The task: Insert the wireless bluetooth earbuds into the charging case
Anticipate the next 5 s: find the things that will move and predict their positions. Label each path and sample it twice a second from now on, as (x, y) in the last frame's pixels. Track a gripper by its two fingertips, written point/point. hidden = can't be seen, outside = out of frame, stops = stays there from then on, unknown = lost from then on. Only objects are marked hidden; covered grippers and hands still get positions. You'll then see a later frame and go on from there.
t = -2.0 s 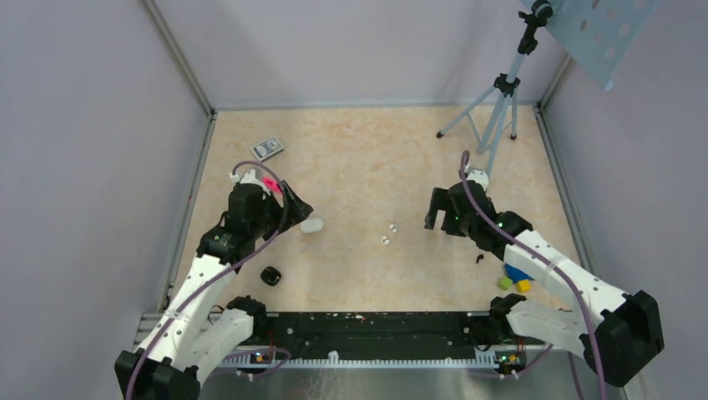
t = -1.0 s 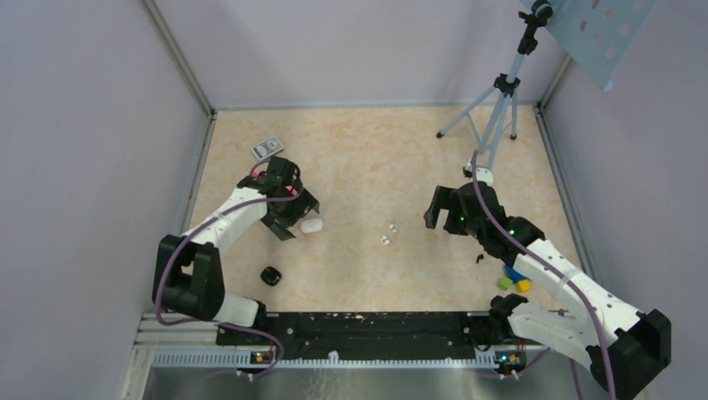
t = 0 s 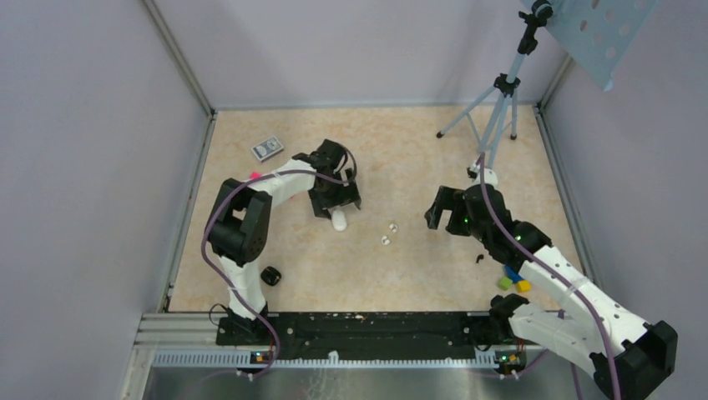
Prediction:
white earbud charging case: (338, 219) (345, 221) (347, 222) (347, 222) (356, 225) (361, 225) (363, 225) (363, 225) (363, 226) (366, 227) (380, 217)
robot's left gripper: (332, 217)/(358, 208) (341, 206)/(368, 203) (335, 215)/(362, 221) (341, 222)/(359, 227) (355, 223)/(369, 225) (357, 222)/(379, 220) (350, 217)/(375, 217) (354, 219)/(370, 220) (352, 224)/(370, 224) (358, 228)/(371, 228) (383, 212)/(395, 208)
robot's right gripper: (427, 213)/(458, 218) (427, 218)/(458, 221) (425, 217)/(455, 221) (425, 218)/(454, 223) (419, 217)/(447, 223) (409, 222)/(433, 231) stops

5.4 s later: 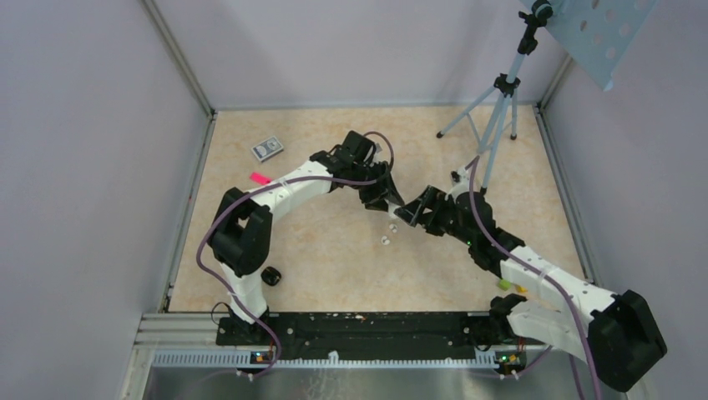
white earbud charging case: (393, 208) (396, 206) (399, 203) (405, 200) (396, 198) (390, 195) stops
robot's left gripper: (392, 209)/(403, 204) (393, 210)/(403, 204) (386, 211)/(409, 197) (365, 211)/(386, 199) (374, 202)/(383, 197) (384, 195)/(387, 191) stops
robot's right gripper: (396, 210)/(414, 217) (394, 207)/(401, 210) (396, 208)/(398, 209) (408, 201)/(409, 202) (399, 200)/(400, 201) (393, 195)/(393, 195) (392, 194)/(393, 195) (395, 197)/(397, 200) (398, 196)/(400, 201) (406, 202)/(409, 208) (407, 183)/(414, 186)

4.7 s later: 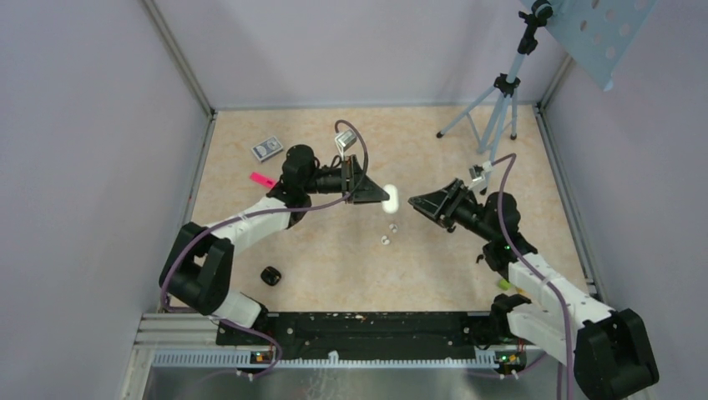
robot's right gripper: (410, 198)/(414, 204) (401, 183)/(408, 185) (393, 192)/(402, 194) (398, 194)/(407, 197) (402, 201)/(412, 203) (401, 199)/(401, 195) (395, 206)/(391, 199) (388, 203)/(383, 199) (387, 201)/(383, 198) stops

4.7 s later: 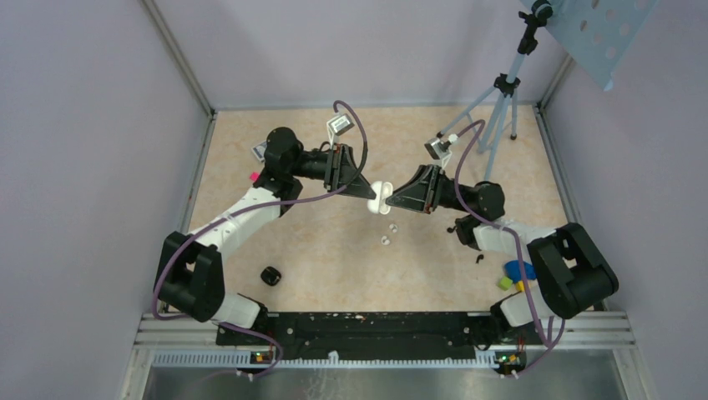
white earbud charging case: (379, 197) (381, 197) (386, 191) (395, 193) (404, 199) (402, 207) (392, 213) stops
robot's left gripper: (377, 194)/(376, 194) (377, 196)/(376, 196) (375, 189)/(374, 191) (359, 178)/(371, 178) (386, 190)/(396, 188) (379, 175)/(387, 174) (393, 176)/(396, 181) (398, 197)/(401, 201) stops
robot's right gripper: (385, 199)/(383, 198) (382, 200)/(382, 200) (384, 197)/(384, 197) (406, 184)/(407, 184) (410, 197)/(411, 197) (411, 207)/(411, 207) (399, 211)/(399, 210) stops

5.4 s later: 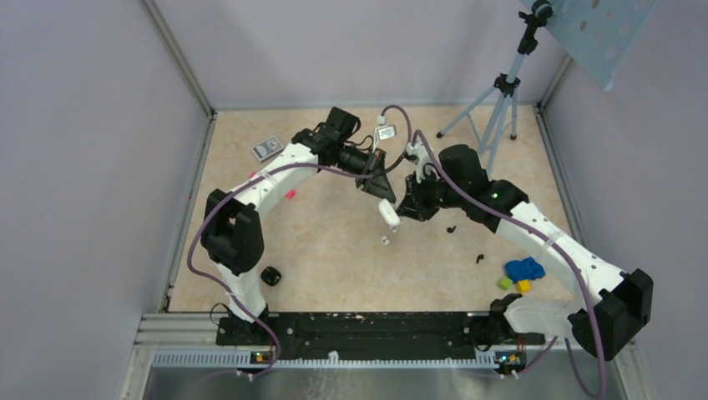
white earbud charging case: (388, 214) (392, 216) (387, 205) (375, 192) (365, 176) (364, 170) (365, 171) (364, 171) (367, 174) (381, 193) (389, 207)
robot's left gripper: (396, 200)/(396, 200) (394, 204)/(394, 204) (383, 197)/(383, 197) (360, 180)/(360, 180) (354, 168)/(354, 168) (353, 165)/(353, 165) (355, 166)/(355, 166) (354, 166)/(354, 166) (333, 143)/(367, 158) (323, 166)/(357, 176) (349, 192)/(371, 200)
robot's right gripper: (397, 210)/(397, 210) (395, 209)/(405, 202) (425, 185)/(443, 182) (412, 190)/(424, 204) (396, 177)/(403, 194) (379, 165)/(386, 184) (369, 168)/(375, 186) (364, 169)/(366, 176) (363, 170)/(365, 175) (384, 188)/(387, 189) (392, 209)/(393, 206)

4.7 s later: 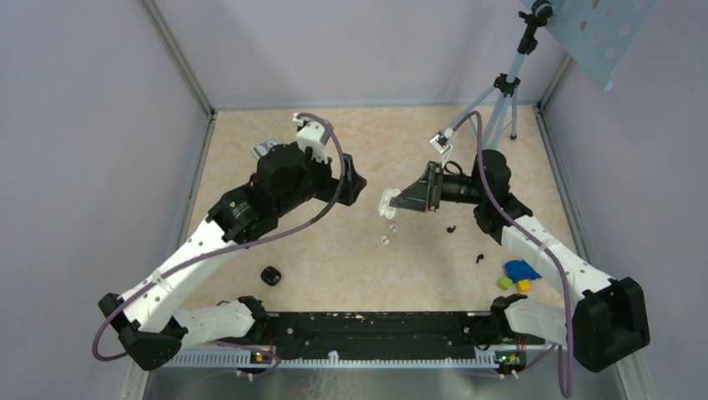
robot's left gripper: (333, 172)/(365, 181) (354, 210)/(370, 214) (364, 209)/(372, 211) (371, 206)/(373, 207) (376, 206)/(377, 207) (378, 204)/(378, 204) (380, 209)/(379, 210) (384, 210)/(385, 211) (382, 209)/(386, 210) (368, 199)/(373, 200) (363, 206)/(367, 209)

